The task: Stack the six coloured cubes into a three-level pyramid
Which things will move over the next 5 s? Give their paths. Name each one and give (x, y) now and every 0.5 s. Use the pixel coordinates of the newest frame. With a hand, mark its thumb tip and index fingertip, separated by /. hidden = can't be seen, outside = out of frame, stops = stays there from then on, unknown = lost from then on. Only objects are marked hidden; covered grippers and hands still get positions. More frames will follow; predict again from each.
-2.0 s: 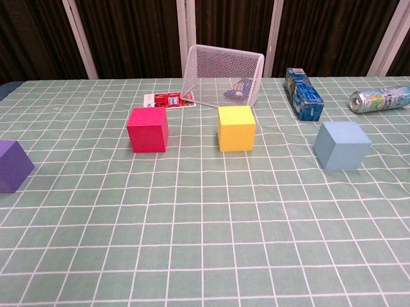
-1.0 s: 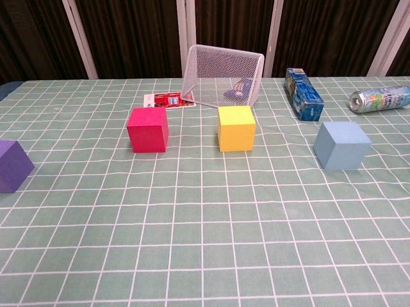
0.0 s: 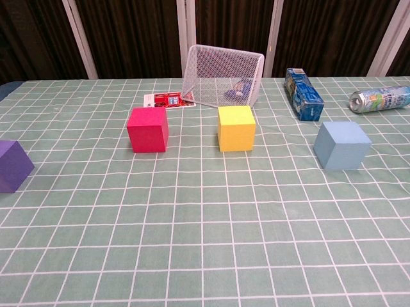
red cube: (148, 130) (148, 130) (148, 130) (148, 130) (152, 128) (165, 125) (178, 124) (184, 126) (190, 127) (194, 129) (196, 130)
left robot hand: outside (76, 107)/(101, 53) (118, 127)/(141, 81) (129, 132)/(150, 88) (136, 129)/(154, 89) (150, 125)/(167, 86) (163, 125)/(180, 84) (171, 128)/(183, 87) (177, 129)/(187, 88) (181, 132)/(191, 90) (184, 133)/(193, 91)

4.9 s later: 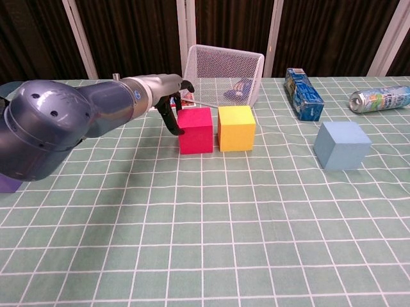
red cube: (195, 130) (197, 130) (199, 130) (201, 130) stops
left robot hand: (183, 133)/(193, 91) (186, 132)/(195, 91) (188, 132)/(195, 91) (190, 133)/(199, 91) (192, 134)/(201, 91) (190, 143)/(202, 100) (193, 141)/(205, 93) (203, 135)/(213, 90) (206, 134)/(216, 91) stops

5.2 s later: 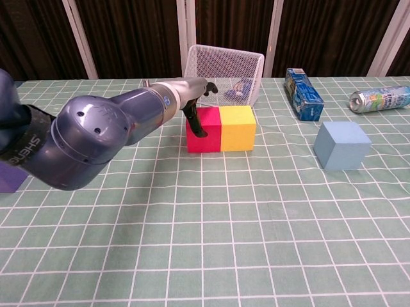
left robot hand: (206, 136)/(217, 93) (206, 141)/(217, 94) (187, 136)/(200, 86) (157, 125)/(173, 72) (121, 118)/(136, 61) (65, 113)/(79, 42) outside outside outside outside outside
right robot hand: outside outside outside outside outside outside outside (399, 125)/(367, 67) (367, 142)/(334, 95) (366, 152)/(334, 107) (359, 157)/(330, 114)

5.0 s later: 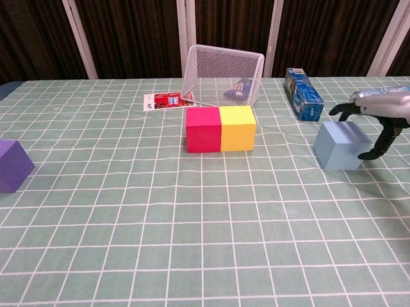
light blue cube: (341, 145) (338, 144) (325, 126) (306, 121) (291, 123) (282, 121) (274, 121) (273, 123) (271, 126) stops
right robot hand: (359, 157)/(330, 114) (350, 153)/(325, 109) (337, 134)/(312, 92) (319, 128)/(292, 90) (303, 129)/(276, 92) (294, 127)/(268, 90) (284, 127)/(258, 90) (284, 129)/(258, 92) (282, 132)/(256, 95) stops

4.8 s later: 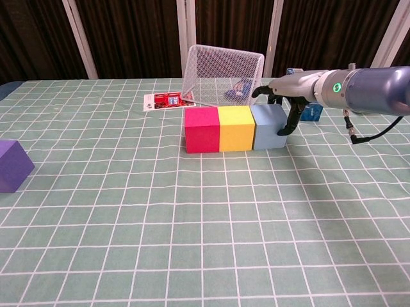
right robot hand: (279, 134)/(253, 97) (281, 134)/(256, 97) (283, 137)/(256, 99) (295, 137)/(271, 97) (311, 134)/(286, 93) (326, 143)/(302, 100) (322, 151)/(298, 110) (318, 157)/(294, 116) (316, 160)/(291, 118) (313, 164)/(290, 120) (312, 166)/(289, 123)

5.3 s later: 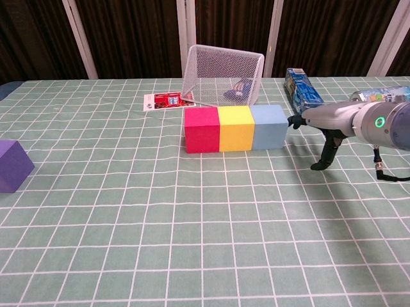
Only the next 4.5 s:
green cube: hidden hidden hidden hidden hidden hidden hidden hidden (407, 144) (372, 99)
right robot hand: (312, 168)/(288, 124) (312, 167)/(288, 123) (318, 159)/(295, 115) (338, 144)/(318, 97) (369, 125)/(354, 70) outside outside outside (409, 150)/(407, 95) (377, 106)/(354, 51)

